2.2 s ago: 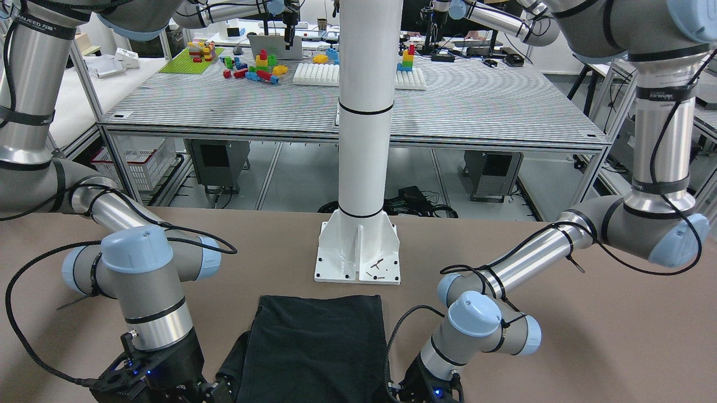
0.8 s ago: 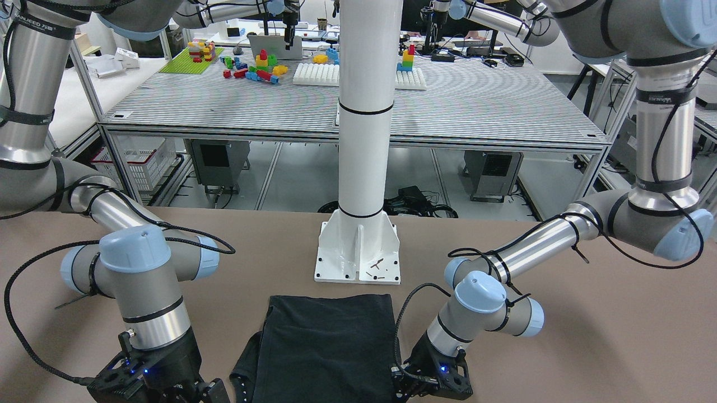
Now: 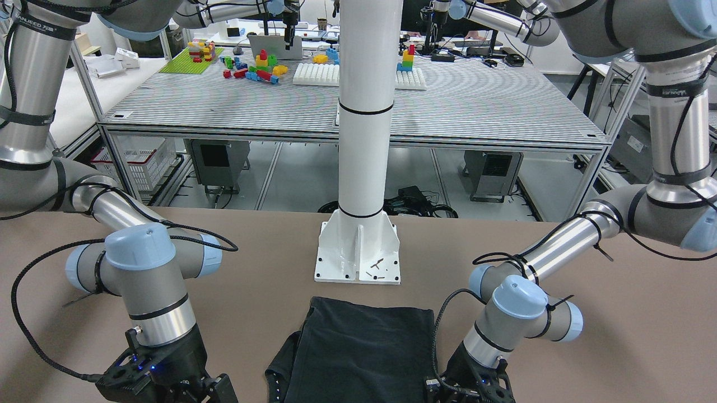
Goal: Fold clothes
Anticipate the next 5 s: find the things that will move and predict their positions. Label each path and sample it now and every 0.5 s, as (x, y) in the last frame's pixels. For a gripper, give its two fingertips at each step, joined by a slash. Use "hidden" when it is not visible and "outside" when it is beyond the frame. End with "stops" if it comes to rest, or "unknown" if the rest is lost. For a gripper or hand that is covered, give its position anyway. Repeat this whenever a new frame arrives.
left gripper: outside outside (232, 402)/(271, 401) (232, 402)/(271, 401) (230, 401)/(269, 401) (228, 401)/(265, 401) (226, 400)/(262, 402) (242, 379)/(275, 382) (264, 352)/(294, 355) (286, 325)/(312, 328) (291, 324)/(315, 326)
right gripper: outside (435, 386)/(470, 394) (428, 342)/(453, 351) (420, 315)/(441, 326) (419, 311)/(436, 320) (421, 313)/(432, 319) stops

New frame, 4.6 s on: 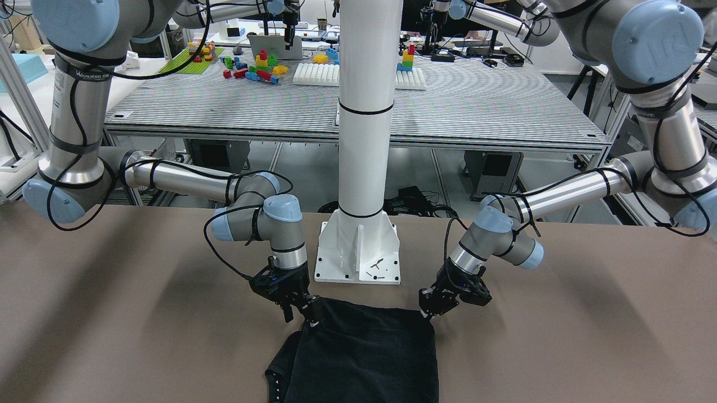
black shirt: (356, 369) (356, 369) (356, 369) (356, 369) (355, 363) (354, 357) (350, 361) (345, 376) (340, 390) (331, 399) (322, 402)
left gripper: (289, 321)/(315, 325) (292, 324)/(315, 326) (294, 327)/(315, 328) (297, 328)/(315, 328) (302, 314)/(314, 314) (306, 301)/(314, 300) (302, 308)/(307, 305) (288, 336)/(294, 333) (276, 362)/(281, 359) outside outside
right gripper: (425, 316)/(429, 319) (425, 316)/(429, 319) (425, 316)/(429, 319) (424, 314)/(428, 317) (418, 298)/(423, 301) (412, 282)/(417, 285) (411, 293)/(416, 296) (414, 334)/(420, 338) (418, 373)/(423, 376) outside outside

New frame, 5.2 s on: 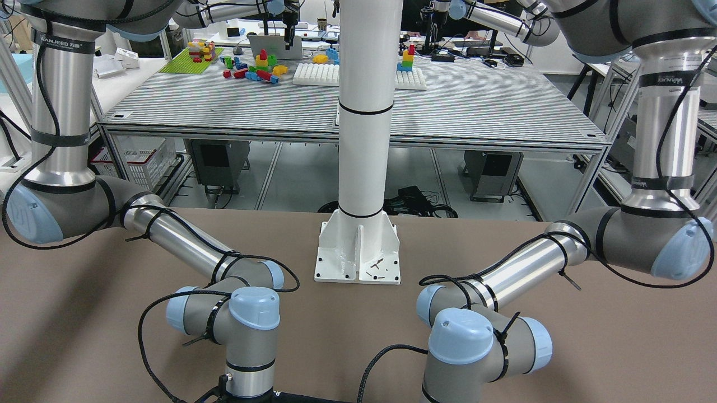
black shirt: (319, 402) (313, 402) (306, 402) (305, 402) (305, 402) (305, 402) (297, 402) (282, 402) (266, 402) stops

